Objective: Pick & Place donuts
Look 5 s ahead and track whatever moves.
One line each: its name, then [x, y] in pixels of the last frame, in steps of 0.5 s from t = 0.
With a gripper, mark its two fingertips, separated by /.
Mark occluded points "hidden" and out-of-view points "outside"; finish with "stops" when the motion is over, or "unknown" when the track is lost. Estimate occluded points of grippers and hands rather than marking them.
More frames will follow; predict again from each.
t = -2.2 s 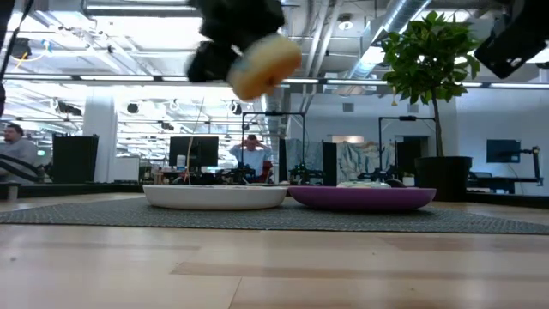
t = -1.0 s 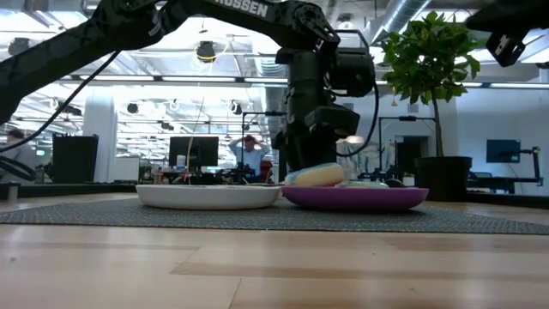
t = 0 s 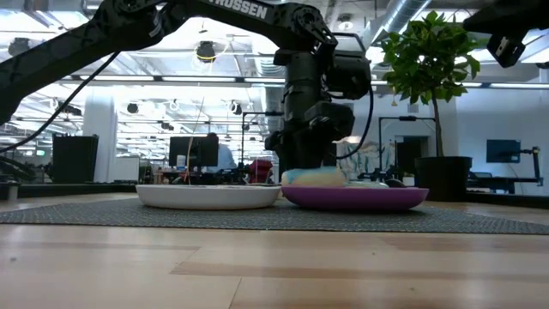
robot's left gripper: [293, 186]/[305, 183] [289, 180]/[307, 177] [289, 151]/[306, 146] [293, 80]/[309, 76] [285, 86]/[297, 88] [265, 113]/[269, 109] [200, 71]/[193, 52] [145, 37]/[132, 14] [141, 37]/[128, 15] [144, 41]/[135, 18] [145, 43]/[138, 20]
robot's right gripper: [465, 27]/[465, 27] [465, 27]/[465, 27] [466, 29]/[466, 29] [466, 28]/[466, 28] [458, 25]/[458, 25] [437, 20]/[437, 20] [398, 34]/[398, 34] [485, 78]/[485, 78] outside outside outside

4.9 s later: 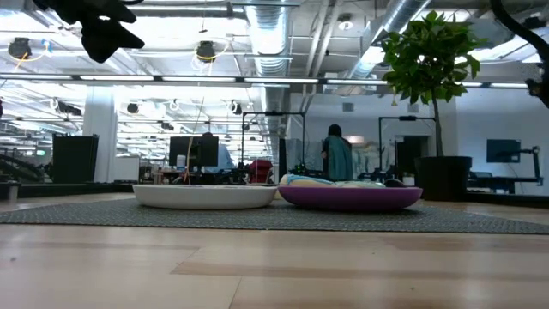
small white donut: hidden hidden hidden hidden hidden hidden hidden [291, 101] [220, 113] [199, 150] [196, 179]
robot's left gripper: [145, 43]/[137, 20] [145, 44]/[138, 20] [145, 43]/[138, 20] [145, 43]/[138, 20] [145, 44]/[138, 20] [145, 44]/[138, 20] [145, 44]/[138, 20] [145, 44]/[138, 20] [146, 46]/[142, 24] [146, 49]/[142, 28] [145, 53]/[142, 33]
robot's right gripper: outside outside outside outside outside outside [432, 126]/[448, 142] [255, 62]/[266, 77] [179, 70]/[191, 80] [192, 154]/[205, 162] [187, 172]/[210, 183]

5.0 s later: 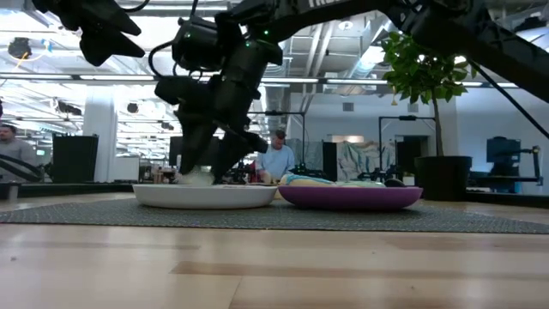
robot's left gripper: [145, 53]/[142, 33] [144, 54]/[141, 35] [144, 55]/[140, 36] [144, 56]/[140, 36] [146, 57]/[143, 40] [164, 54]/[160, 40] [142, 58]/[130, 41] [138, 58]/[121, 41] [138, 67]/[121, 52] stops
robot's right gripper: [187, 172]/[210, 183] [198, 176]/[223, 185] [201, 121]/[221, 131] [241, 97]/[247, 101] [272, 88]/[272, 89] [270, 109]/[270, 109] [268, 135]/[272, 136] [266, 158]/[280, 160] [266, 175]/[279, 176] [264, 180]/[277, 181] [265, 183]/[278, 184]

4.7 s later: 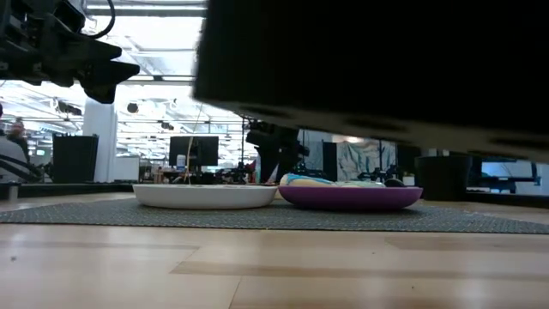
robot's right gripper: [264, 183]/[277, 183] [266, 184]/[280, 185] [269, 184]/[278, 185] [270, 184]/[278, 185] [277, 142]/[288, 147] [303, 108]/[313, 117] [299, 116]/[311, 129] [257, 108]/[272, 130] [254, 148]/[276, 159] [264, 186]/[289, 193] [267, 187]/[286, 193]

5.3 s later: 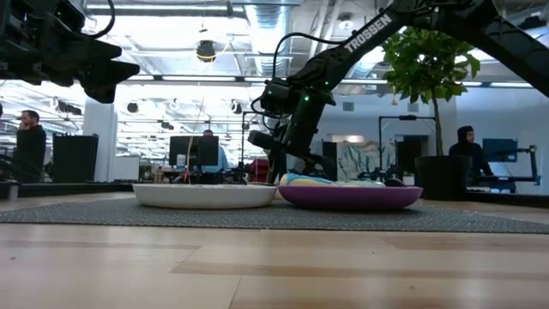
chocolate-iced donut: [269, 191] [268, 190] [269, 191] [269, 192] [270, 192] [270, 192] [270, 192] [270, 192] [271, 191] [273, 172] [296, 145]
robot's right gripper: [271, 188]/[286, 193] [274, 189]/[286, 193] [276, 190]/[287, 193] [278, 188]/[288, 191] [278, 174]/[286, 177] [272, 173]/[290, 178] [277, 190]/[296, 194] [276, 188]/[289, 192] [280, 190]/[287, 192] [283, 181]/[287, 182] [298, 140]/[300, 141]

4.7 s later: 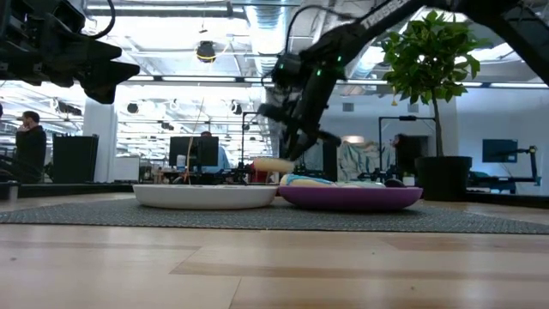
chocolate-iced donut: [274, 165] [311, 131] [351, 152] [363, 174] [372, 183] stops
robot's right gripper: [282, 165]/[285, 166] [320, 132]/[323, 134] [361, 147]/[364, 148] [381, 174]/[384, 175] [385, 179]/[392, 180] [379, 172]/[395, 175] [374, 134]/[394, 143] [352, 111]/[353, 118] [387, 115]/[383, 123] [429, 82]/[423, 93] [449, 64]/[439, 75]

